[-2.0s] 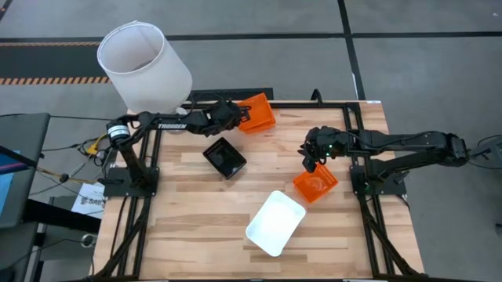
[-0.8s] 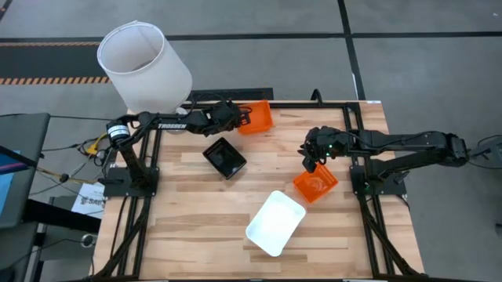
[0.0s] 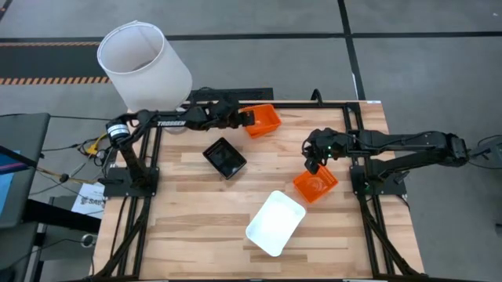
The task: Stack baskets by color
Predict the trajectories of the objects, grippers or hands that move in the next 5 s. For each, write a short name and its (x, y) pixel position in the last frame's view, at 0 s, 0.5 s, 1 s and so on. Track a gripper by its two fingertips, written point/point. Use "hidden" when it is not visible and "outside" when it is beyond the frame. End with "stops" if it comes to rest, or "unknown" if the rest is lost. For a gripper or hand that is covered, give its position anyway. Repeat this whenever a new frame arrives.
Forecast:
orange plastic basket: (315, 183) (315, 183) (315, 183) (309, 177) (293, 162) (288, 156) (288, 156) (288, 154) (288, 152) (278, 135) (265, 113)
robot's left gripper: (248, 119)/(252, 119) (243, 112)/(249, 114) (257, 134)/(262, 140) (254, 139)/(259, 147) (247, 135)/(252, 142) (262, 139)/(268, 143) (270, 148)/(276, 152) (273, 154)/(279, 159) (278, 156)/(278, 156) (275, 128)/(275, 128) (258, 103)/(258, 103)
robot's right gripper: (302, 154)/(305, 149) (302, 154)/(305, 149) (312, 171)/(316, 167) (303, 175)/(306, 171) (281, 147)/(285, 143) (309, 147)/(313, 143) (308, 151)/(312, 146) (308, 151)/(312, 147) (313, 150)/(317, 146) (322, 141)/(327, 137) (323, 141)/(328, 137)

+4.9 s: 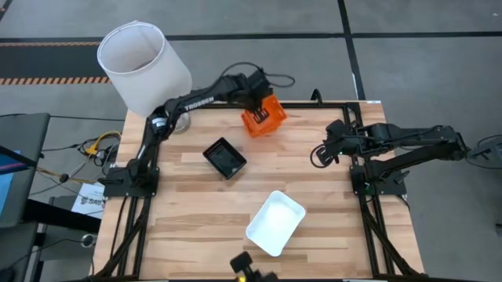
robot's left gripper: (257, 107)/(257, 107) (256, 106)/(256, 106) (254, 107)/(254, 107) (251, 100)/(258, 107) (255, 102)/(256, 103) (251, 97)/(251, 97) (249, 106)/(249, 106) (266, 103)/(266, 103) (221, 126)/(221, 126) (194, 152)/(194, 152) (192, 165)/(192, 165)
robot's right gripper: (323, 141)/(328, 137) (323, 141)/(328, 137) (323, 141)/(328, 137) (323, 141)/(328, 137) (323, 141)/(328, 137) (323, 141)/(328, 137) (323, 141)/(328, 137) (316, 140)/(321, 136) (292, 139)/(296, 133) (301, 136)/(303, 131) (313, 151)/(314, 145)

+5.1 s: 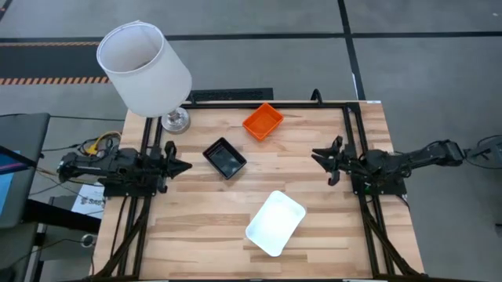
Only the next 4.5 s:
robot's left gripper: (192, 167)/(192, 167) (196, 180)/(196, 180) stops
robot's right gripper: (312, 154)/(313, 148) (307, 164)/(309, 158) stops

